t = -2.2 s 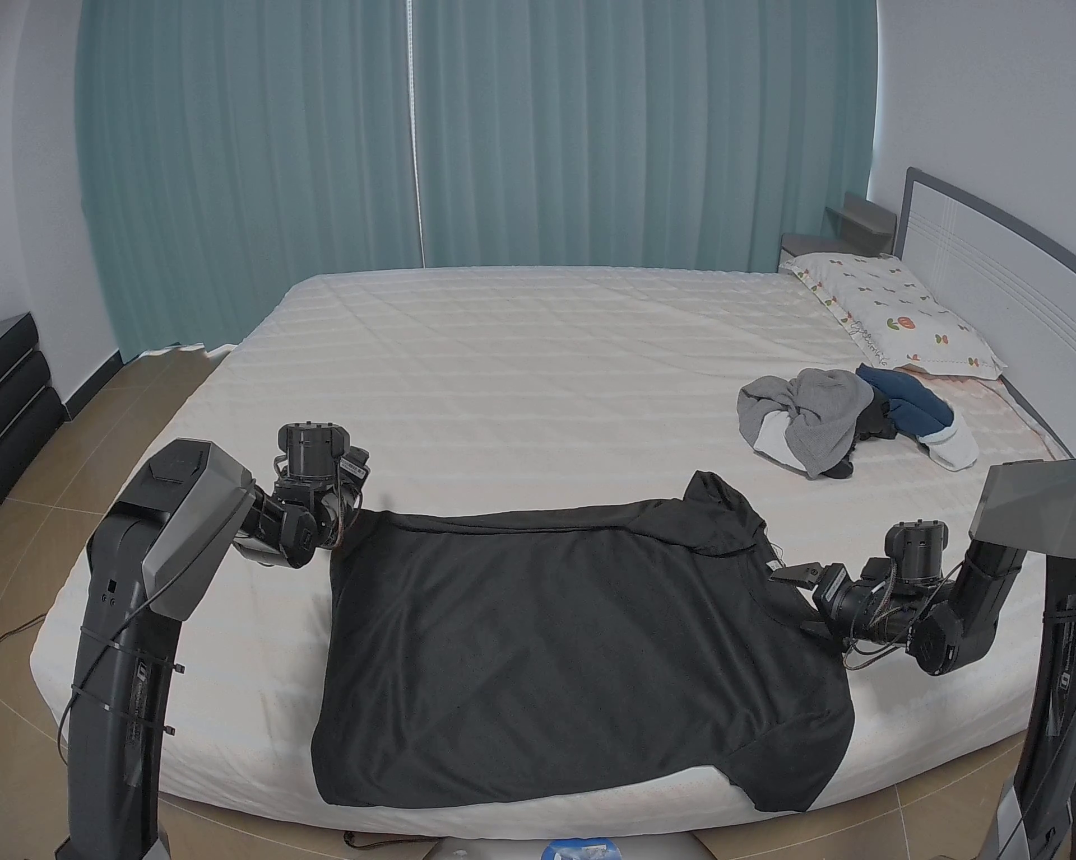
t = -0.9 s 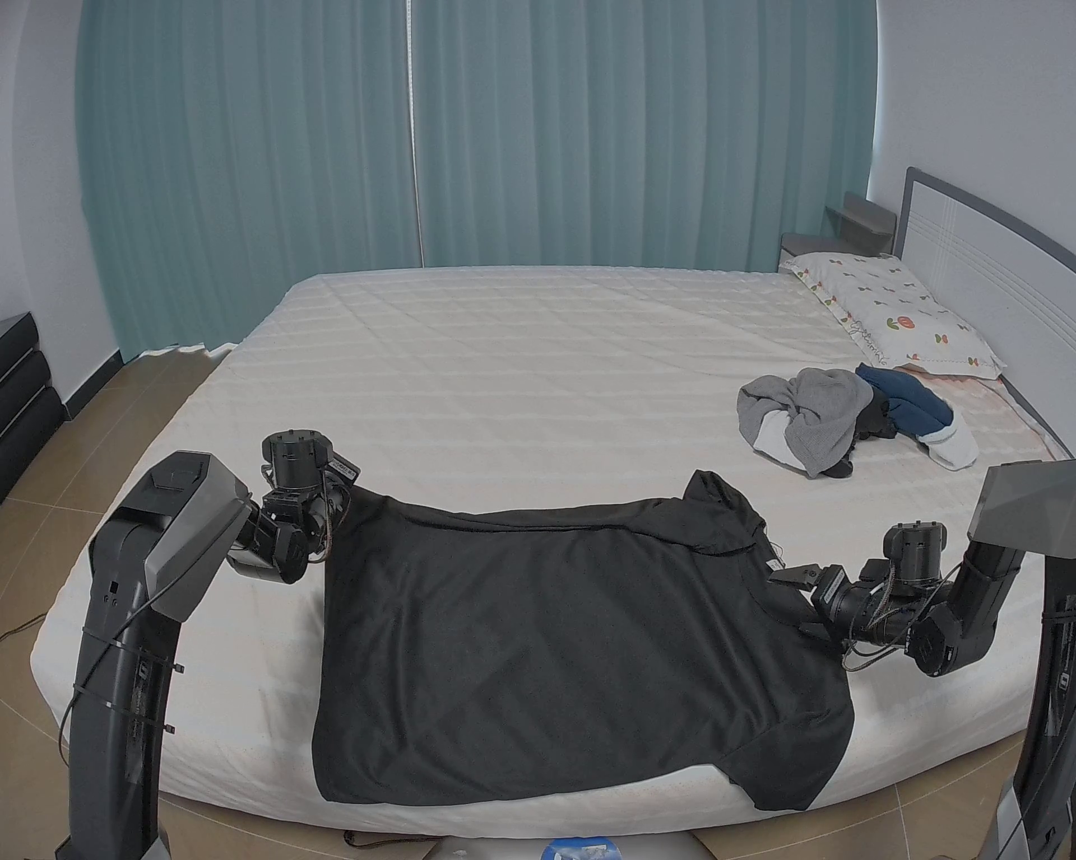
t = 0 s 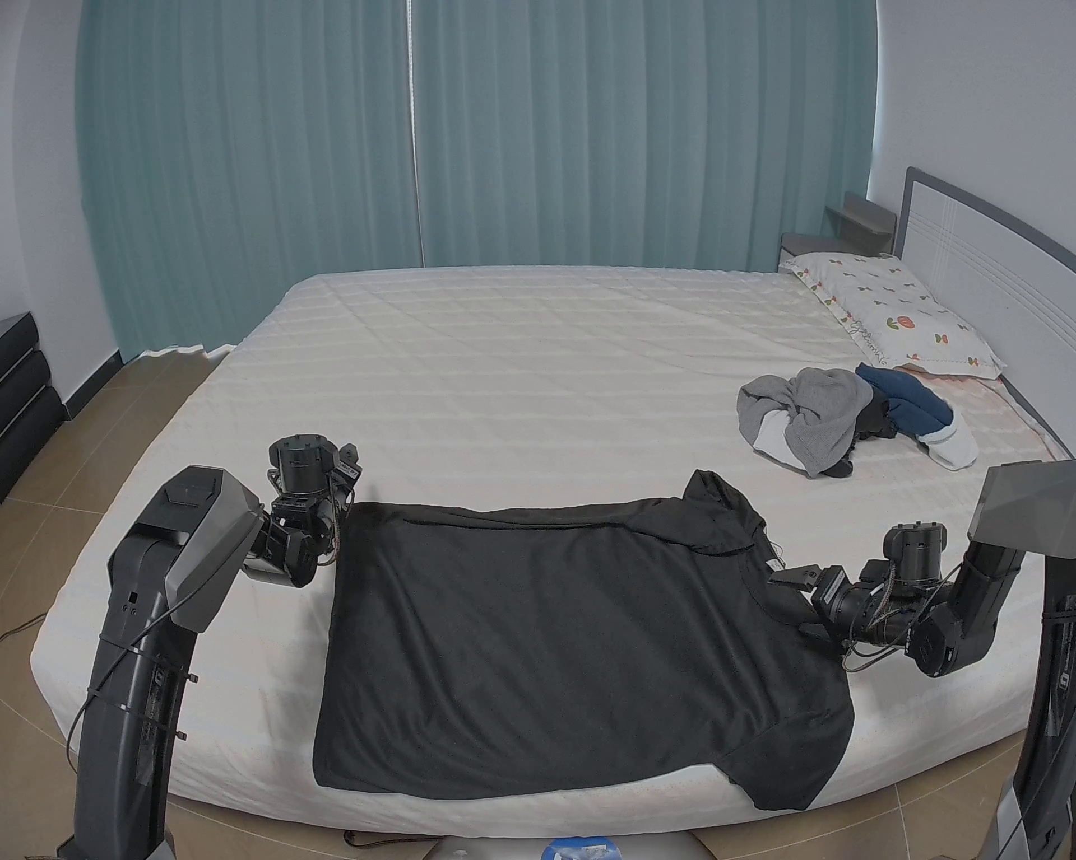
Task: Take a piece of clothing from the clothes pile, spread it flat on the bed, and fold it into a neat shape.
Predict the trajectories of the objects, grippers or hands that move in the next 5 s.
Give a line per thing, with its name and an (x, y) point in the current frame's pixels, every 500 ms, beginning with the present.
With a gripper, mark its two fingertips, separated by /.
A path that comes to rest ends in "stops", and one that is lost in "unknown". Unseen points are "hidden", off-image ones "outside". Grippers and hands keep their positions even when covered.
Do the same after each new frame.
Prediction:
robot's left gripper: (326, 494)/(352, 451) (318, 527)/(344, 472) (321, 532)/(347, 474) stops
robot's right gripper: (774, 572)/(803, 620) (766, 551)/(798, 598) (712, 479)/(759, 522) (686, 520)/(737, 559) (673, 478)/(719, 518) (680, 412)/(723, 449) (710, 448)/(755, 482) (736, 460)/(780, 495) (742, 487)/(785, 522) (753, 497)/(779, 523) (772, 495)/(775, 497)

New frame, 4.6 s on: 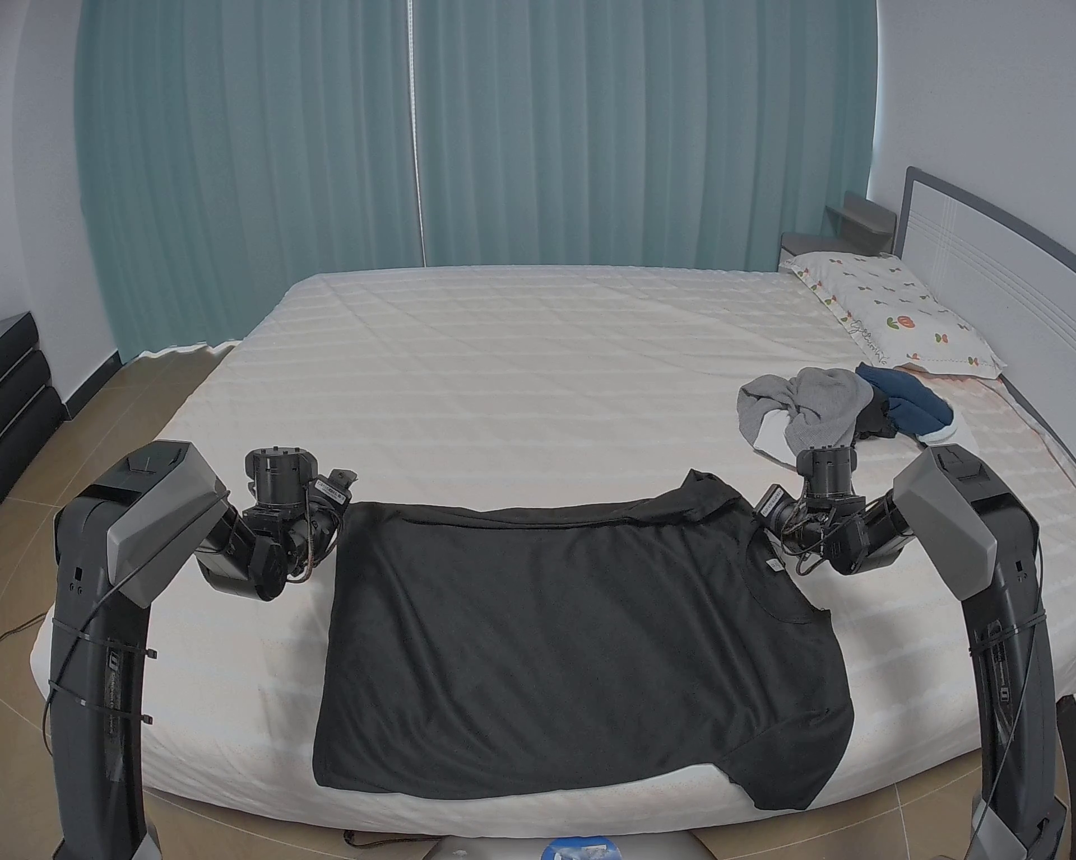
robot's left gripper: (325, 535)/(353, 479) (325, 536)/(354, 480) (326, 536)/(354, 480) (326, 536)/(355, 480) (326, 536)/(355, 480) (327, 535)/(355, 480) (333, 525)/(361, 470) (338, 528)/(370, 475) (341, 518)/(380, 471) (345, 521)/(381, 478) (352, 485)/(354, 483)
robot's right gripper: (760, 505)/(771, 515) (775, 488)/(777, 490) (773, 492)/(778, 496) (739, 491)/(779, 524) (767, 498)/(770, 500) (777, 488)/(779, 490) (789, 492)/(792, 493) (792, 499)/(794, 502) (790, 504)/(792, 506) (797, 507)/(799, 509) (799, 506)/(801, 508)

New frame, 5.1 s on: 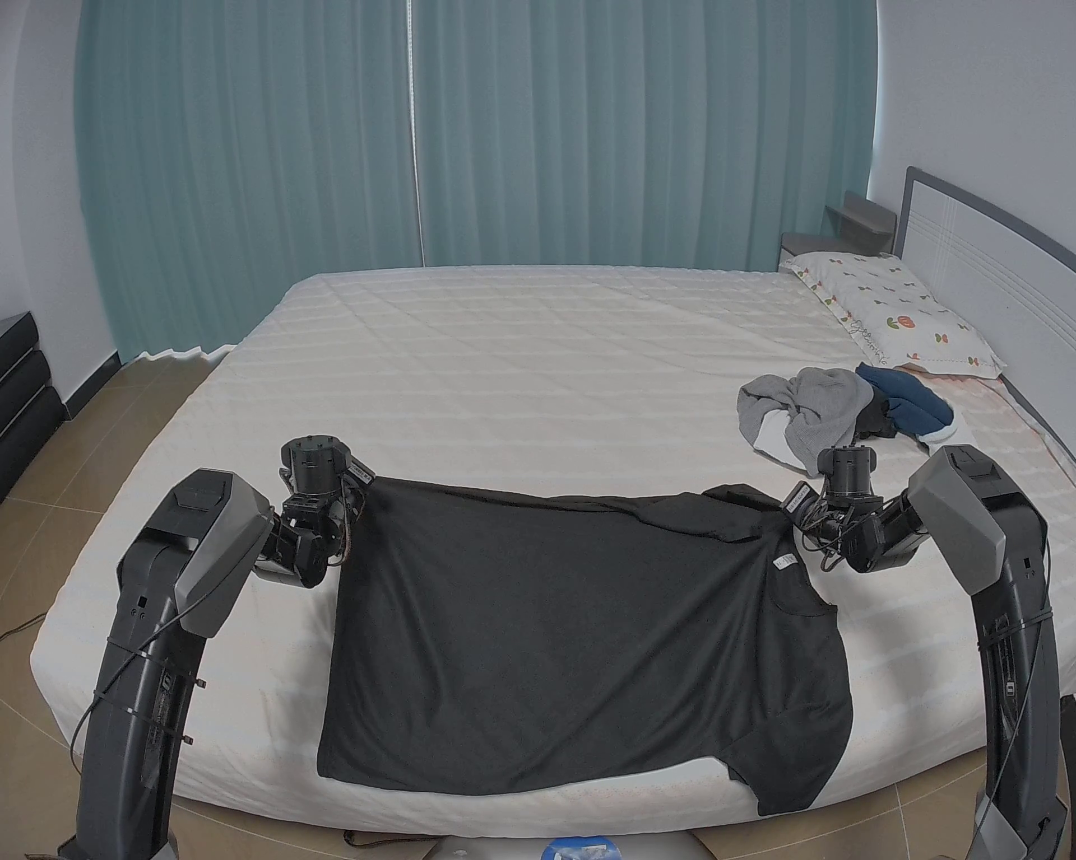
black T-shirt: (587, 635) (588, 635) (588, 637) (588, 637) (588, 633) (588, 616) (584, 604) (563, 608) (542, 612) stops
robot's left gripper: (348, 477)/(350, 474) (349, 483)/(351, 480) (339, 504)/(368, 467) (322, 531)/(360, 483) (313, 564)/(354, 511) (322, 630)/(362, 573) (337, 658)/(376, 599) (329, 663)/(368, 604) (289, 626)/(314, 564) (291, 629)/(316, 568) (292, 635)/(319, 575)
robot's right gripper: (800, 505)/(803, 507) (805, 502)/(806, 504) (783, 489)/(814, 520) (799, 488)/(842, 527) (816, 558)/(862, 596) (820, 624)/(860, 658) (815, 645)/(856, 678) (800, 638)/(842, 666) (746, 658)/(794, 673) (742, 675)/(788, 687) (785, 697)/(788, 697)

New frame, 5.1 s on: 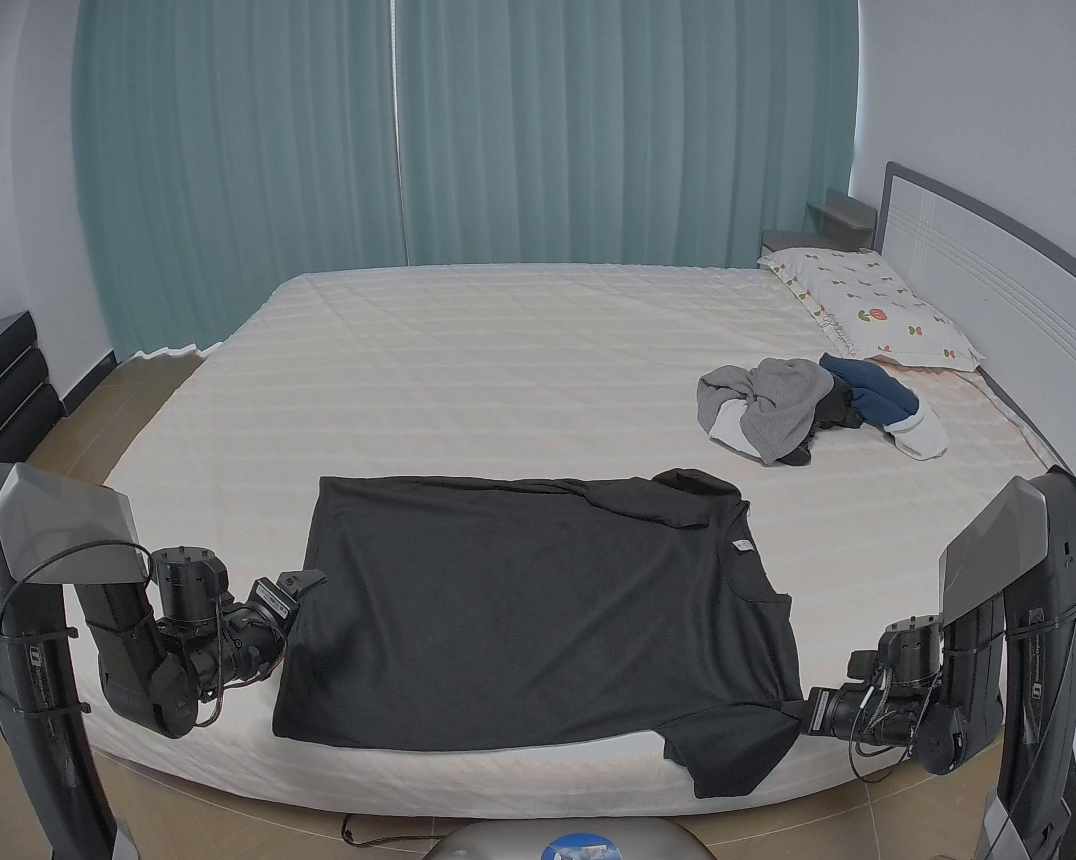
black T-shirt: (541, 613) (543, 613) (543, 613) (543, 613) (546, 614) (563, 621) (569, 648) (569, 661) stops
robot's left gripper: (292, 636)/(320, 578) (287, 646)/(322, 593) (273, 680)/(321, 640) (271, 650)/(318, 610) (266, 647)/(310, 605) (270, 651)/(310, 605) (274, 652)/(314, 605) (278, 651)/(315, 602) stops
robot's right gripper: (788, 701)/(791, 702) (798, 712)/(801, 713) (775, 696)/(825, 704) (789, 646)/(834, 663) (799, 618)/(841, 639) (792, 601)/(833, 626) (737, 565)/(784, 591) (668, 528)/(723, 555) (655, 530)/(713, 556) (649, 437)/(701, 467) (671, 433)/(721, 460)

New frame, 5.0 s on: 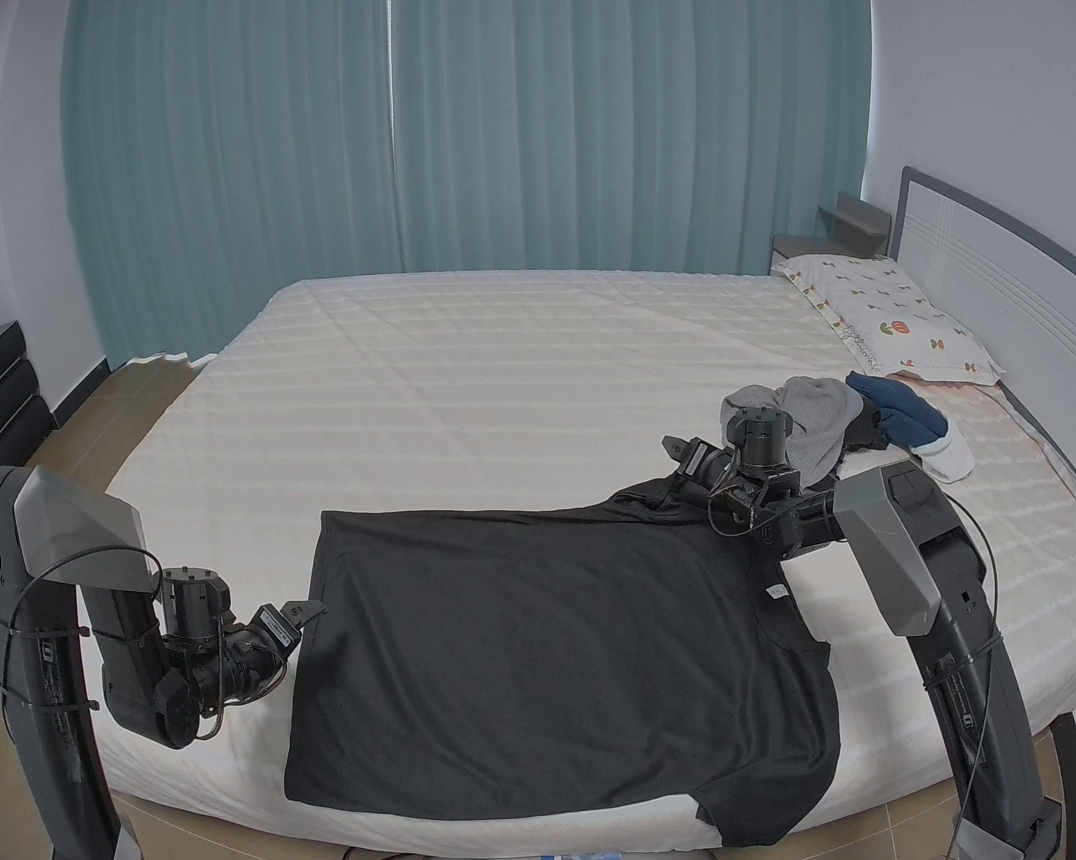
robot's left gripper: (284, 657)/(321, 608) (285, 658)/(322, 609) (285, 659)/(323, 610) (286, 659)/(323, 610) (286, 660)/(324, 611) (286, 658)/(324, 609) (286, 640)/(323, 590) (308, 540)/(345, 490) (324, 522)/(364, 478) (332, 533)/(370, 493) (332, 507)/(334, 504)
robot's right gripper: (671, 433)/(721, 460) (702, 465)/(752, 491) (716, 483)/(762, 507) (753, 489)/(756, 490) (763, 485)/(766, 487) (768, 470)/(772, 473) (751, 471)/(797, 500) (766, 485)/(809, 523) (769, 497)/(808, 540) stops

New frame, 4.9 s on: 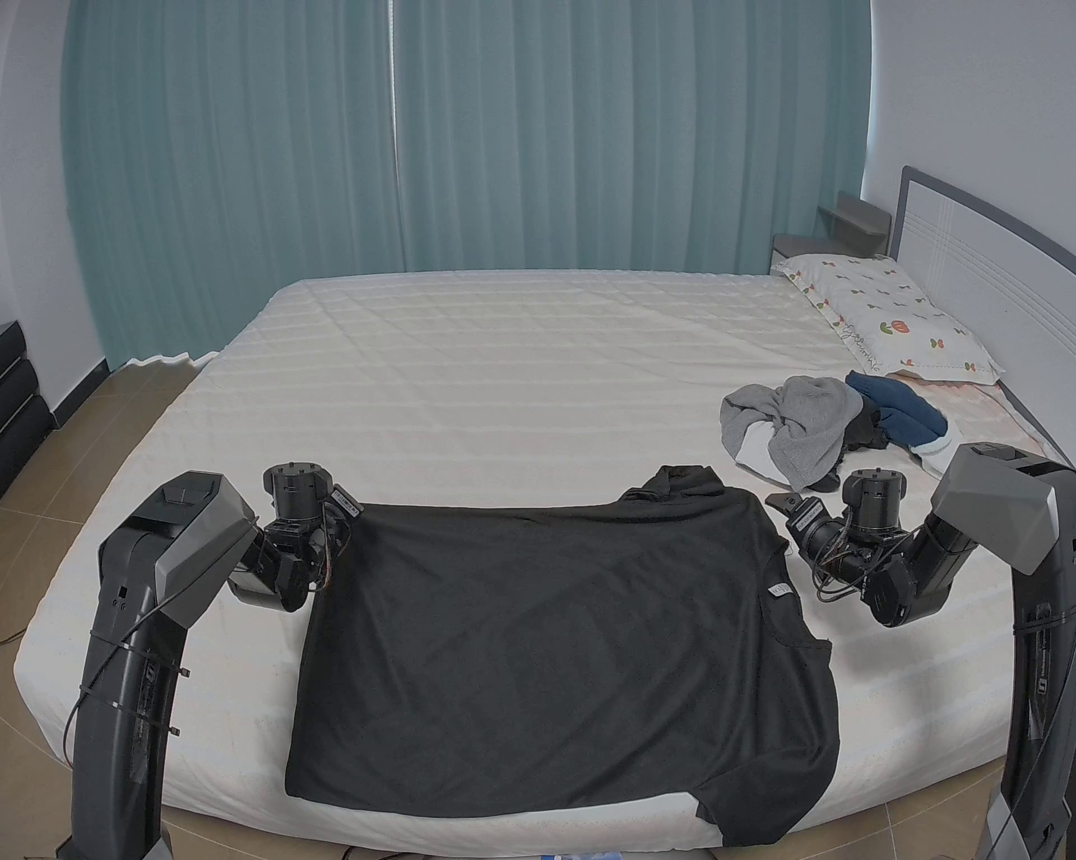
black T-shirt: (568, 653) (565, 650) (565, 652) (565, 652) (564, 644) (565, 619) (569, 582) (570, 574) stops
robot's left gripper: (336, 508)/(339, 506) (321, 500)/(324, 497) (322, 510)/(326, 505) (302, 535)/(339, 487) (297, 597)/(336, 543) (307, 653)/(343, 593) (323, 666)/(360, 608) (308, 689)/(352, 638) (308, 688)/(354, 640) (323, 663)/(326, 660) (320, 651)/(322, 648)
robot's right gripper: (772, 494)/(802, 544) (769, 508)/(798, 558) (770, 507)/(799, 556) (774, 499)/(805, 549) (785, 554)/(822, 601) (797, 606)/(830, 650) (804, 621)/(837, 663) (800, 630)/(833, 671) (794, 632)/(827, 673) (793, 626)/(829, 663) (774, 614)/(817, 645)

